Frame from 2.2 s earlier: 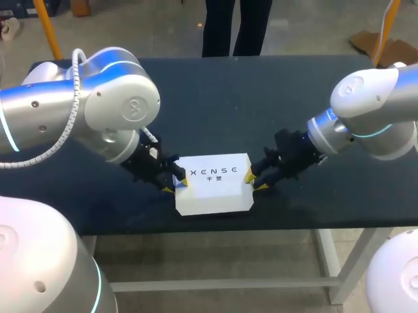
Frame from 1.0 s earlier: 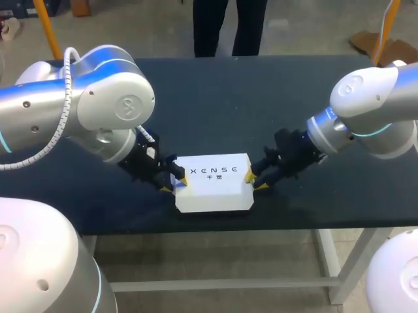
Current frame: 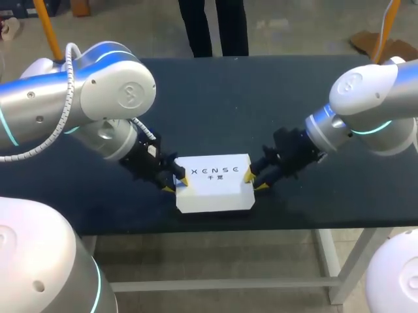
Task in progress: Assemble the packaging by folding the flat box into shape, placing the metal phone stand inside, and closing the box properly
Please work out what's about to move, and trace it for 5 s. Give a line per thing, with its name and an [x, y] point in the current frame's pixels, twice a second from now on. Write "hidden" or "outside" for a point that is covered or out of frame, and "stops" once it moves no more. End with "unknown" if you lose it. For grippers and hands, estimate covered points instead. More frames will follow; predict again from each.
robot's left gripper: [177, 183] [180, 182] [180, 181] [179, 178] [179, 175] [178, 173] [178, 172] [179, 169] [179, 167] [179, 164] [179, 161]
robot's right gripper: [254, 183] [255, 180] [256, 178] [255, 177] [254, 174] [253, 172] [253, 170] [253, 167] [253, 164] [252, 161] [252, 158]

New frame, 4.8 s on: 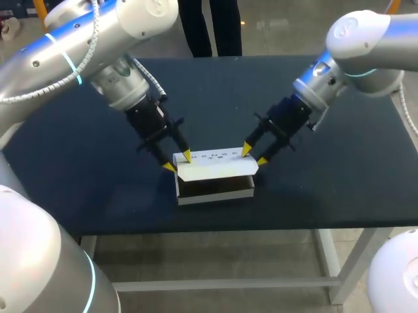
white cardboard box: [214, 176] [214, 175] [213, 174] [212, 173] [212, 173] [212, 171] stops
robot's left gripper: [180, 162] [179, 160] [178, 158] [177, 157] [177, 156] [177, 154] [177, 150] [176, 148] stops
robot's right gripper: [252, 159] [251, 157] [250, 155] [249, 153] [248, 152] [247, 149] [244, 147] [243, 145] stops

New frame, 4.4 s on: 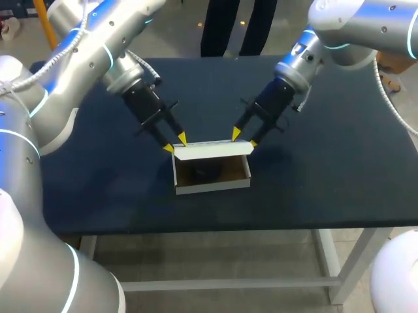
robot's left gripper: [178, 146] [177, 146] [177, 151] [178, 157] [179, 161] [176, 159] [173, 148] [182, 141] [186, 149] [195, 154] [196, 162]
robot's right gripper: [241, 144] [241, 144] [242, 148] [243, 153] [243, 157] stops

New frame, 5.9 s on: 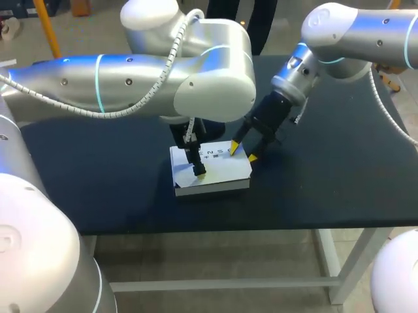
robot's right gripper: [241, 157] [241, 157] [241, 157] [241, 157] [241, 157] [241, 157] [241, 157] [242, 158] [250, 155] [257, 154] [249, 160]

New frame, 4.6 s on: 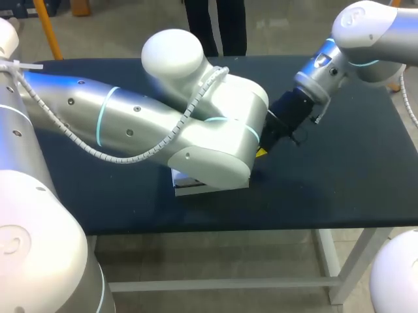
robot's left gripper: [199, 170] [199, 170] [199, 171] [199, 172] [199, 173] [190, 169] [184, 168] [182, 169] [182, 175] [182, 178] [182, 171]
robot's right gripper: [256, 155] [248, 161] [247, 164] [247, 166] [247, 167] [247, 167] [246, 167] [246, 167] [246, 169] [246, 176] [246, 171]

